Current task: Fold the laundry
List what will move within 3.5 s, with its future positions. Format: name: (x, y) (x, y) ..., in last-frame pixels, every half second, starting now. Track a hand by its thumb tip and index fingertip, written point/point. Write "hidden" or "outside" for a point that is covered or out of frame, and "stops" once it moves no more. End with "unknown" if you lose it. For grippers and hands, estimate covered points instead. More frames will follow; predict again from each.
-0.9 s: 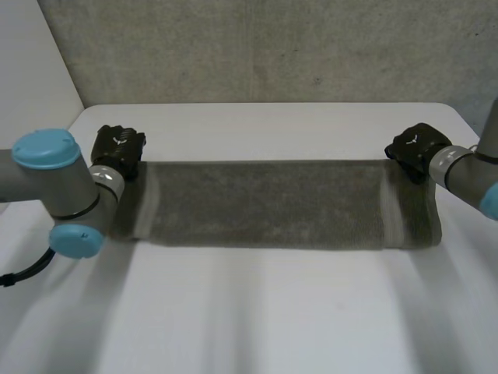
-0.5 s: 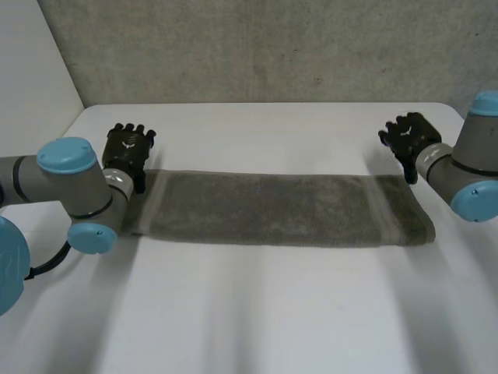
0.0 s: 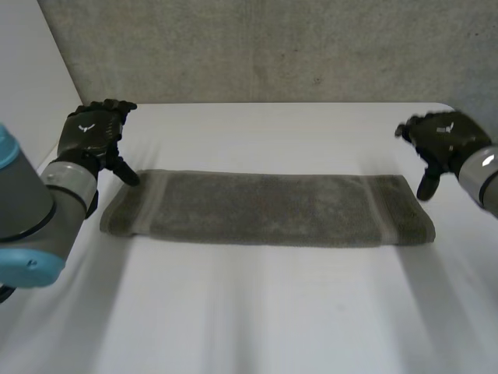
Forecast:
gray towel: (269, 209) (269, 209) (288, 218) (293, 219) (292, 220) (283, 222) (268, 223) (262, 223)
left robot hand: (136, 182)/(135, 106) (148, 203)/(144, 126) (146, 203)/(143, 125) (149, 206)/(146, 127) (155, 211)/(153, 134) (173, 212)/(174, 134) (198, 210)/(204, 130) (222, 226)/(232, 148)
right robot hand: (423, 197)/(397, 134) (421, 234)/(405, 214) (365, 179)/(341, 144) (298, 196)/(270, 150) (329, 232)/(305, 194) (346, 229)/(328, 186) (309, 212)/(292, 147) (297, 223)/(278, 154)

